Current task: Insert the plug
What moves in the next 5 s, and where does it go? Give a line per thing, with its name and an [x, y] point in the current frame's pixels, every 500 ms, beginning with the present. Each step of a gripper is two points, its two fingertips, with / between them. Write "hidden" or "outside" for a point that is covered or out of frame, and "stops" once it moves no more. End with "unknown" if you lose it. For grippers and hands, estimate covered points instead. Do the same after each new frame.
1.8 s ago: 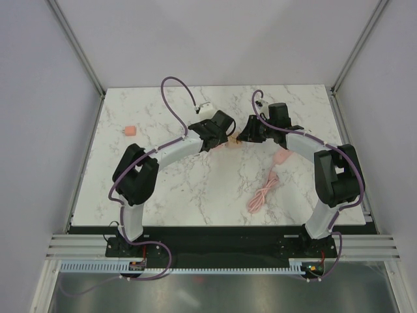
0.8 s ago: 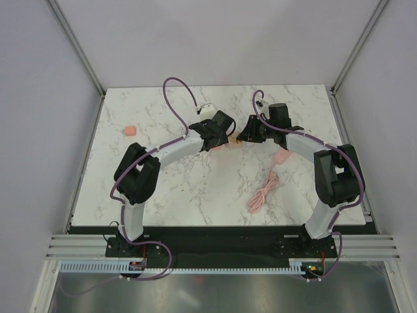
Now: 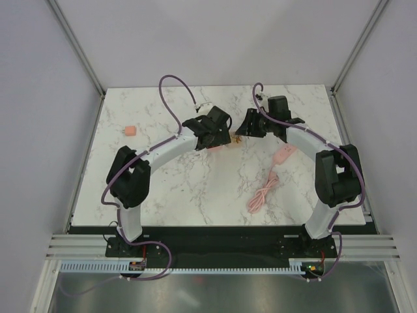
salmon pink plug: [130, 131] hidden hidden hidden hidden [130, 131] [130, 131] [133, 130] [150, 126] [179, 125] [187, 125]
robot's left gripper: [205, 145]/[224, 140] [175, 132]/[192, 121] [153, 142]/[167, 129] [151, 142]/[165, 128] [136, 140]/[148, 125] [117, 124]/[131, 114] [122, 134]/[131, 119] [129, 133]/[133, 125] [146, 132]/[149, 126] [179, 126]/[182, 118] [190, 126]/[192, 118]
robot's right gripper: [237, 133]/[244, 134] [221, 135]/[221, 135] [210, 142]/[210, 142] [208, 134]/[208, 134] [212, 142]/[212, 142] [208, 130]/[221, 125] [211, 131]/[225, 124] [212, 130]/[227, 123] [209, 126]/[224, 123] [187, 131]/[201, 130] [187, 127]/[198, 128]

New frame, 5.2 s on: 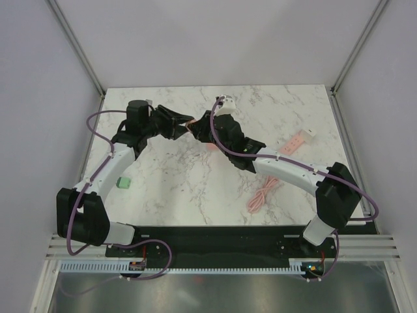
salmon pink plug: [192, 126] [239, 127] [280, 129] [292, 131] [297, 136] stops
robot's left gripper: [191, 127]/[192, 118] [187, 135]/[194, 120] [187, 142]/[202, 138] [186, 146]/[201, 142] stops
robot's right gripper: [192, 125]/[196, 126] [217, 122]/[222, 121] [277, 130]/[282, 127] [291, 135]/[295, 131] [296, 139]/[299, 136] stops

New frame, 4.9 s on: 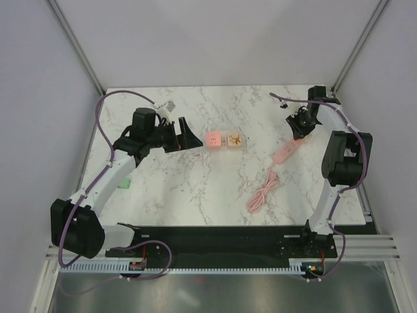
green plug: [124, 183] [124, 183] [124, 183] [124, 183] [124, 183] [124, 183] [124, 183] [124, 183] [124, 183] [136, 174] [183, 136]
robot's left gripper: [187, 146]/[202, 144] [187, 146]/[202, 144] [187, 146]/[202, 143] [187, 146]/[202, 143] [183, 145]/[199, 140] [166, 150]/[183, 139] [131, 169]/[143, 149] [112, 189]/[119, 169] [120, 193]/[125, 178] [134, 179]/[138, 170] [182, 138]/[187, 129]
robot's right gripper: [296, 139]/[300, 136] [295, 138]/[299, 134] [289, 135]/[298, 128] [298, 122]/[301, 120] [311, 126]/[311, 126] [308, 130]/[308, 130] [280, 111]/[301, 109] [263, 120]/[273, 130] [268, 111]/[281, 118] [235, 125]/[250, 128] [199, 136]/[214, 135]

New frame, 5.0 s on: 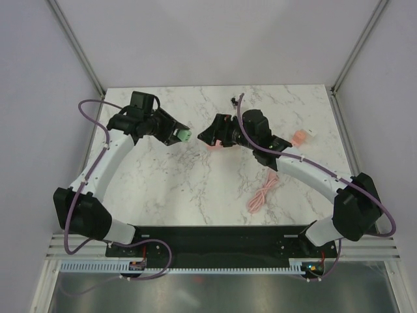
green plug: [184, 135] [186, 132] [184, 137] [248, 138] [285, 143] [288, 145] [293, 149] [294, 143] stops
robot's left gripper: [182, 138]/[187, 129] [185, 136]/[189, 127] [185, 144]/[193, 126] [171, 139]/[186, 133] [168, 148]/[189, 151] stops
robot's right gripper: [199, 136]/[213, 135] [183, 141]/[195, 139] [184, 136]/[188, 135] [241, 137]/[246, 137] [284, 140]/[289, 142] [288, 141]/[292, 144] [292, 148]/[296, 152] [293, 141]/[298, 144] stops

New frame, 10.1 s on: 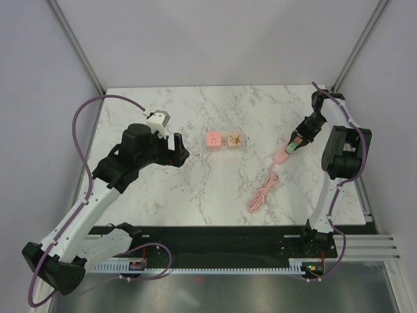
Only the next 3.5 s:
robot's left gripper: [167, 148]/[188, 153] [167, 148]/[188, 153] [168, 148]/[189, 153] [168, 148]/[189, 153] [168, 149]/[189, 153] [167, 149]/[189, 154] [171, 135]/[190, 144] [166, 142]/[184, 154]
robot's right gripper: [289, 146]/[294, 149] [289, 145]/[294, 149] [284, 138]/[294, 146] [296, 137]/[297, 138] [293, 145]/[293, 145] [293, 135]/[295, 136] [286, 128]/[303, 135] [285, 129]/[300, 134]

